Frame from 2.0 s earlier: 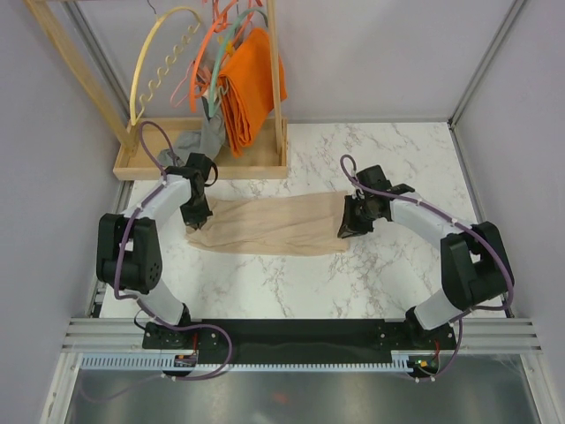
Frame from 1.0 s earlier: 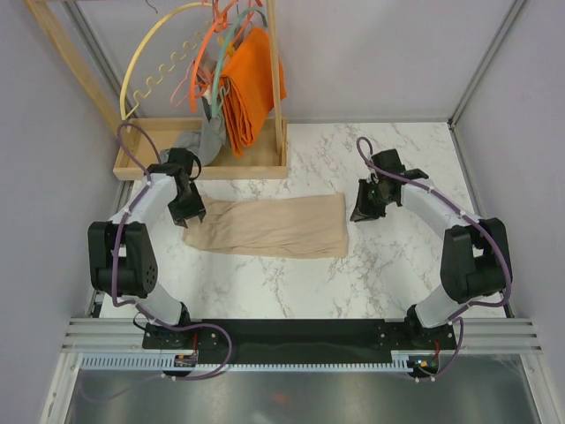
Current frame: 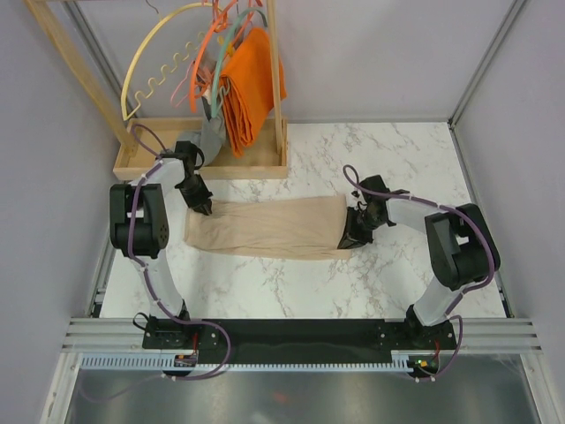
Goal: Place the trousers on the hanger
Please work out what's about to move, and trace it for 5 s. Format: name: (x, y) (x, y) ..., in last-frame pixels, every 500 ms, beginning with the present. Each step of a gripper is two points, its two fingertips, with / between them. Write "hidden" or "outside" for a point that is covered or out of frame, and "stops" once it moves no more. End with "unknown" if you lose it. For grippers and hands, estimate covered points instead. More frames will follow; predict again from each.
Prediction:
yellow hanger: (167, 53) (167, 52) (170, 61) (157, 57) (165, 55) (168, 53) (168, 51) (168, 49) (165, 53) (157, 103) (165, 189)
robot's left gripper: (208, 213)/(210, 212) (203, 209)/(213, 203) (192, 181)/(206, 174) (177, 180)/(198, 165) (170, 173)/(190, 159) (133, 29)/(170, 21) (121, 41)/(154, 34) (154, 54)/(162, 53) (145, 54)/(147, 53) (127, 101)/(128, 100) (162, 209)/(163, 208)
robot's right gripper: (340, 248)/(341, 249) (352, 240)/(356, 240) (341, 212)/(351, 213) (340, 212)/(351, 213) (340, 217)/(350, 219) (333, 222)/(344, 223) (334, 213)/(344, 213) (333, 213)/(344, 214) (334, 212)/(344, 213) (332, 214)/(342, 215) (303, 219)/(315, 219)

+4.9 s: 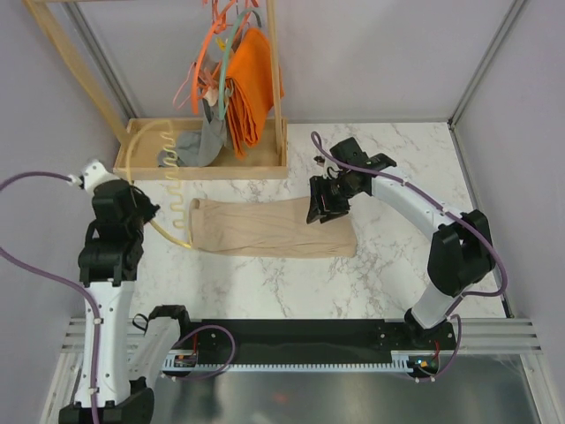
yellow hanger: (157, 185) (222, 222) (221, 213) (221, 213) (236, 219) (252, 217) (251, 221) (249, 227) (246, 235) (263, 237) (268, 232)
robot's left gripper: (144, 197)/(146, 196) (204, 235)/(204, 235) (202, 228)/(203, 227) (203, 227)/(204, 226) (209, 232)/(222, 220) (219, 231)/(229, 218) (227, 221)/(232, 210) (232, 215)/(232, 215) (229, 226)/(229, 226) (250, 223)/(250, 223) (256, 219)/(256, 218)
robot's right gripper: (308, 221)/(320, 220) (256, 208)/(270, 220) (247, 204)/(256, 219) (225, 198)/(233, 209) (235, 211)/(235, 211) (251, 208)/(251, 208) (252, 216)/(252, 216) (247, 217)/(247, 218) (308, 215)/(322, 221) (354, 235)/(367, 238) (350, 230)/(362, 235)

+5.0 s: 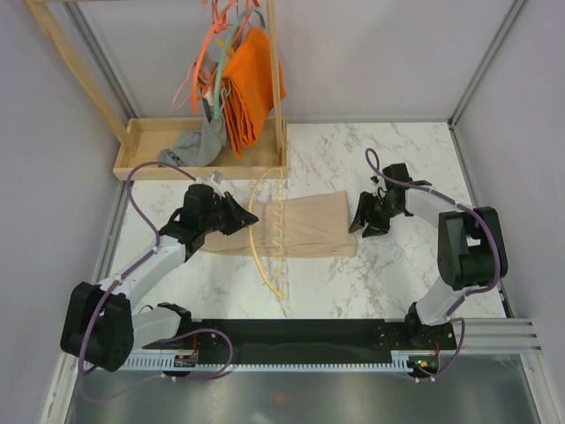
beige trousers: (275, 226) (275, 226) (275, 226) (275, 226) (275, 226) (275, 226) (275, 226) (274, 226) (262, 226) stops
yellow hanger: (267, 232) (276, 235) (283, 237) (283, 237) (283, 237) (286, 234) (294, 230) (305, 228) stops
robot's left gripper: (256, 219)/(256, 218) (267, 221)/(267, 220) (273, 222)/(273, 222) (273, 222)/(273, 222) (273, 223)/(273, 223) (275, 221)/(275, 221) (282, 219)/(282, 219) (295, 214)/(295, 213) stops
robot's right gripper: (350, 230)/(362, 235) (351, 234)/(363, 238) (349, 237)/(354, 239) (347, 236)/(356, 241) (344, 225)/(359, 232) (345, 245)/(357, 251) (344, 246)/(352, 251) (347, 249)/(347, 249) (311, 229)/(311, 229) (295, 246)/(296, 246) (307, 220)/(317, 222)

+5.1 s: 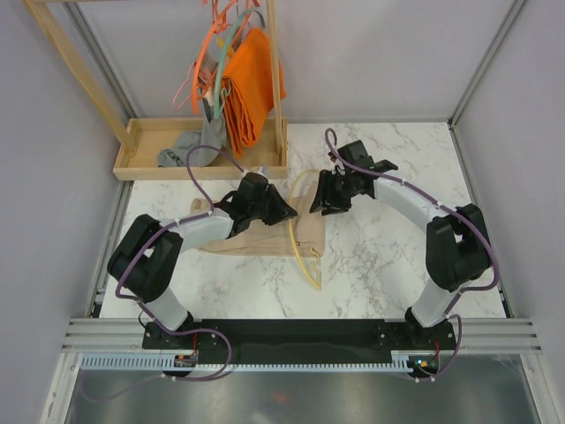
yellow hanger: (305, 228) (305, 228) (305, 228) (306, 228) (306, 227) (306, 226) (307, 226) (309, 226) (313, 226) (316, 227) (317, 227)
robot's left gripper: (295, 214)/(295, 214) (296, 214)/(296, 214) (296, 213)/(297, 213) (297, 213)/(297, 213) (297, 212)/(297, 211) (297, 211)/(297, 211) (296, 212)/(300, 210) (271, 229)/(286, 223) (267, 231)/(277, 228) (295, 215)/(308, 207) (312, 219)/(323, 213)
robot's right gripper: (311, 211)/(322, 213) (307, 185)/(320, 191) (310, 190)/(310, 190) (294, 198)/(298, 199) (302, 197)/(318, 199) (296, 232)/(307, 232) (288, 231)/(288, 231) (289, 234)/(289, 234) (301, 227)/(301, 227) (305, 229)/(305, 229) (306, 228)/(306, 228)

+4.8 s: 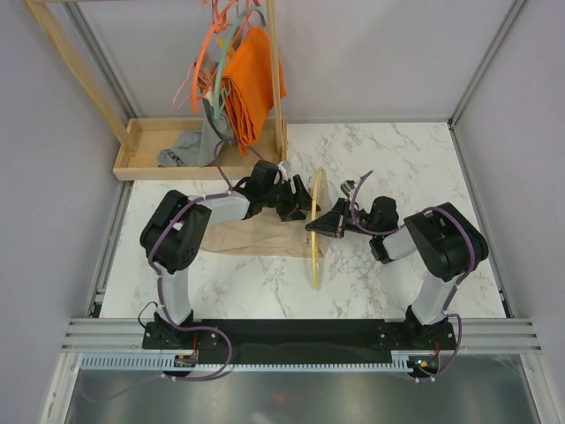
beige trousers: (263, 225) (264, 225) (264, 227) (263, 229) (263, 228) (264, 227) (264, 228) (265, 230) (267, 226) (277, 216) (295, 204)
yellow hanger: (317, 227) (318, 227) (320, 228) (320, 228) (313, 229) (306, 231) (303, 231) (302, 231) (299, 219) (299, 197) (304, 176)
robot's left gripper: (307, 217)/(320, 209) (319, 216)/(320, 216) (318, 215)/(318, 215) (312, 205)/(312, 205) (289, 195)/(289, 195) (264, 206)/(264, 206) (245, 205)/(245, 205) (232, 219)/(232, 219) (237, 230)/(237, 230) (246, 223)/(247, 223) (240, 213)/(254, 205)
robot's right gripper: (306, 228)/(306, 228) (307, 228)/(307, 228) (312, 230)/(312, 230) (312, 226)/(312, 226) (304, 227)/(304, 227) (299, 230)/(299, 230) (293, 229)/(293, 229) (293, 230)/(293, 230) (293, 225)/(293, 225) (288, 191)/(288, 191) (286, 151)/(286, 151)

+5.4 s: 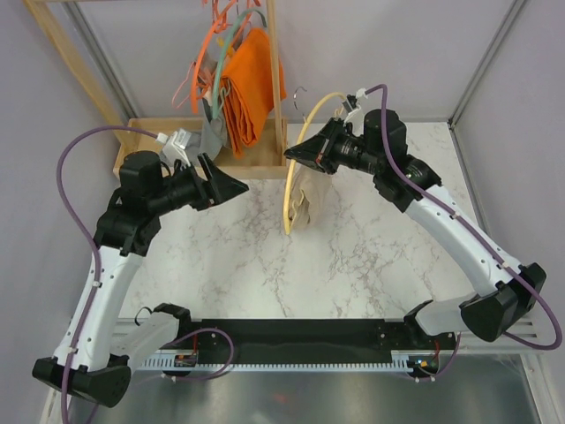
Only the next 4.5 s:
beige trousers: (309, 196) (302, 210) (288, 214) (253, 230) (216, 245) (199, 201) (181, 158) (154, 143) (131, 133) (147, 129)
yellow hanger: (308, 160) (292, 174) (281, 176) (239, 201) (190, 223) (177, 170) (165, 117) (145, 94) (127, 78) (130, 82)
robot's left gripper: (233, 191)/(247, 186) (260, 192)/(276, 193) (275, 195)/(283, 195) (254, 214)/(254, 214) (205, 233)/(206, 232) (182, 184)/(183, 183) (175, 119)/(176, 119) (144, 84)/(144, 83) (144, 69)/(144, 68) (149, 80)/(150, 79)
robot's right gripper: (287, 153)/(287, 153) (270, 164)/(270, 164) (259, 165)/(259, 165) (251, 156)/(262, 169) (285, 134)/(297, 147) (291, 136)/(303, 148) (300, 129)/(311, 137) (304, 126)/(315, 133) stops

